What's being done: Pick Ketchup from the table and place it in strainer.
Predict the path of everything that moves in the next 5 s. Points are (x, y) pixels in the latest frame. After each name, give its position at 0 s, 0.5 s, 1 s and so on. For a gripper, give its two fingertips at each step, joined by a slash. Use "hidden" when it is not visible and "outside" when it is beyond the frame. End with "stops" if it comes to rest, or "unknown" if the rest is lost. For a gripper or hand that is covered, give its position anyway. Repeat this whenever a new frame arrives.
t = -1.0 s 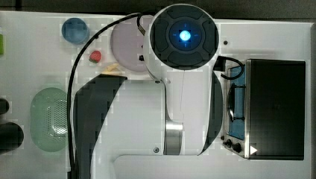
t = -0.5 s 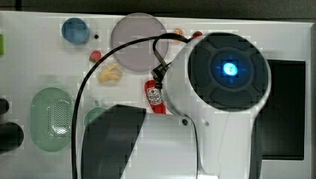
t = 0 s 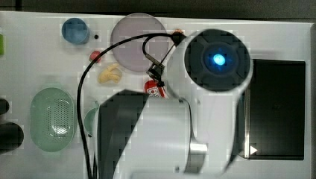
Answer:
red ketchup bottle: (156, 99) hidden (156, 99) (156, 99) (156, 99) hidden hidden hidden (84, 102) (57, 110) (56, 113)
gripper: (188, 96)/(160, 78) (175, 88)/(149, 90) (171, 91)/(149, 95) (172, 92)/(151, 98) (165, 102)/(147, 107) (163, 103)/(150, 107) (166, 102)/(150, 107) (148, 97)/(128, 101) (88, 114)/(68, 116) (54, 119)/(34, 119) (64, 120)/(40, 117)

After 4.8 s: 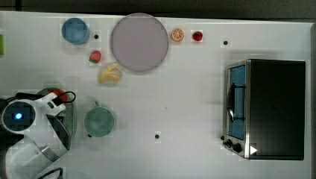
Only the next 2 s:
gripper: (57, 120)/(35, 118) (66, 118)/(43, 113) (77, 101)/(49, 88) (128, 112)/(102, 85) (178, 116)/(158, 86)

